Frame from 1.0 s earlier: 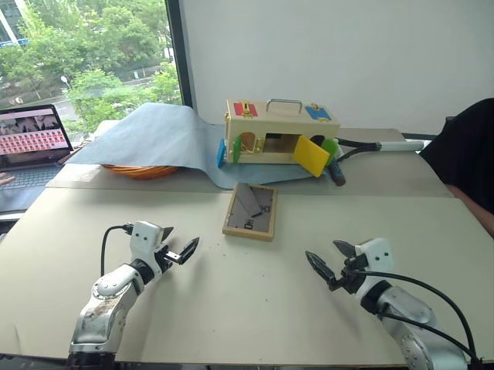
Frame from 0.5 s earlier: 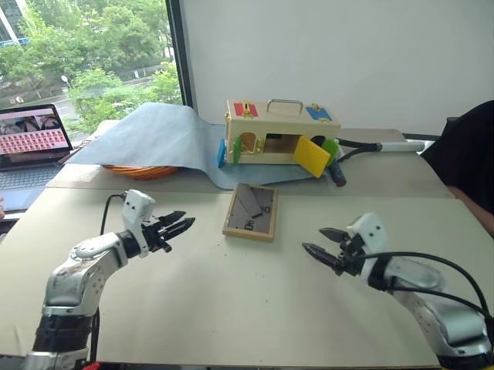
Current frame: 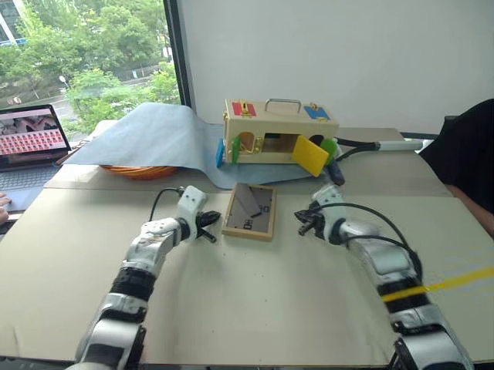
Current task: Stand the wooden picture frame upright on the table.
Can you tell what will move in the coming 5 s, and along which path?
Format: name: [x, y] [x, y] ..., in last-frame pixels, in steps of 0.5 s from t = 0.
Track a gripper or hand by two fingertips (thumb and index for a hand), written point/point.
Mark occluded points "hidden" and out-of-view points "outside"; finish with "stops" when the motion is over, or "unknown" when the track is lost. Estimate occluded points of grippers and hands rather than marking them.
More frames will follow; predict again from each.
wooden picture frame: [251, 212] [257, 218] [245, 258] [242, 259] [246, 257] [251, 255] [253, 250] [250, 234] [251, 229] [254, 232] [254, 235]
left gripper: [221, 214]/[218, 214] [232, 223]/[230, 221] [218, 257]/[217, 255] [197, 262]/[195, 261] [214, 260]/[209, 260] [238, 269]/[232, 271] [255, 272]/[249, 275] [244, 257]/[238, 261] [241, 253]/[236, 257] [244, 257]/[238, 261] [243, 261]/[237, 265]
right gripper: [294, 214]/[298, 213] [279, 217]/[281, 215] [275, 258]/[276, 257] [299, 244]/[302, 243] [292, 245]/[294, 244] [286, 260]/[287, 258] [284, 264]/[285, 262] [301, 246]/[303, 244] [292, 228]/[300, 216] [265, 244]/[280, 219] [258, 242]/[272, 219]
human hand on the left: [8, 215]/[12, 200] [8, 215]/[11, 200] [6, 220]/[10, 206] outside outside outside outside [20, 218]/[27, 220] [35, 193]/[39, 198] [53, 176]/[60, 176] [63, 165]/[72, 163]

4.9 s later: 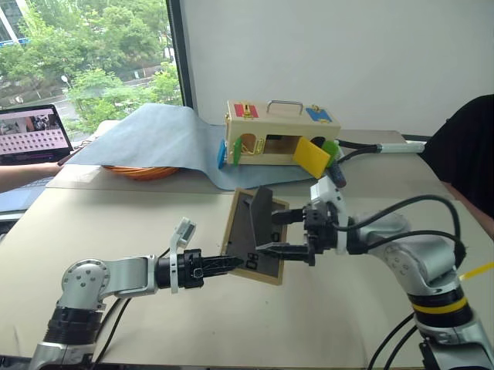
wooden picture frame: [255, 235] [253, 234] [249, 235] [243, 233] [245, 235] [243, 236] [241, 237] [249, 228] [259, 216] [269, 205] [273, 211]
left gripper: [243, 261]/[237, 265] [241, 258]/[236, 262] [235, 259]/[230, 263] [228, 259]/[223, 263] [229, 259]/[224, 263] [226, 255]/[219, 262] [222, 248]/[213, 260] [200, 236]/[196, 238] [196, 244]/[189, 232] [192, 251]/[181, 225] [196, 248]/[185, 225]
right gripper: [255, 248]/[271, 217] [269, 218]/[274, 227] [277, 202]/[276, 228] [278, 207]/[277, 215] [285, 200]/[280, 221] [279, 202]/[277, 222] [270, 207]/[272, 220] [271, 215]/[273, 224] [269, 227]/[273, 231] [268, 238]/[273, 237] [277, 259]/[286, 250]
human hand on the left: [63, 166]/[72, 163] [64, 160]/[73, 160] [67, 157]/[75, 158] [41, 167]/[52, 165] outside outside outside outside outside outside outside

